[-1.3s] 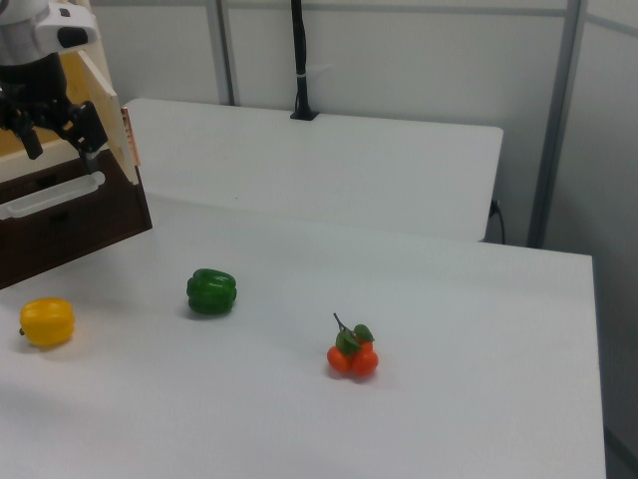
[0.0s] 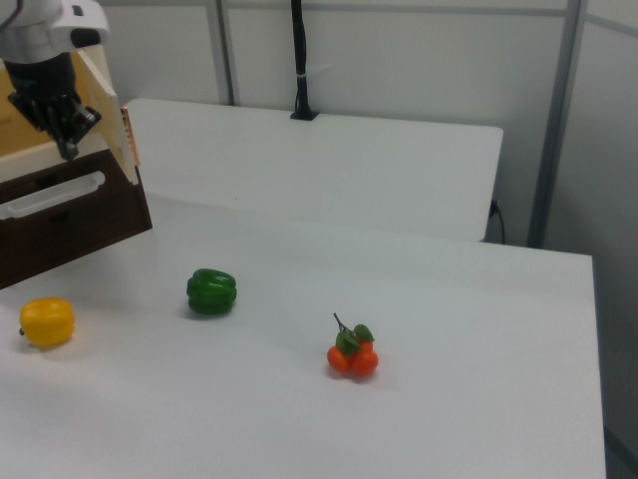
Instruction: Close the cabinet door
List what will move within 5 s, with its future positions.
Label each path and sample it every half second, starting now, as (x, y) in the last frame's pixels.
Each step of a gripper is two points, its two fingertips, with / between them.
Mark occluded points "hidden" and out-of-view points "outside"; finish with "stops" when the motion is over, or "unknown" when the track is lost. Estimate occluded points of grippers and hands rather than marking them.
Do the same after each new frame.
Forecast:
cream cabinet door: (110, 116) (110, 116) (101, 117) (87, 120) (64, 120) (42, 114) (36, 105) stops
gripper: (74, 158)/(71, 158) (135, 111)/(135, 111) (170, 106)/(170, 105) (153, 128)/(152, 127) (110, 138)/(109, 137) (58, 133)/(57, 133) (11, 131)/(10, 131) outside outside (31, 185)/outside (56, 193)/(2, 179)

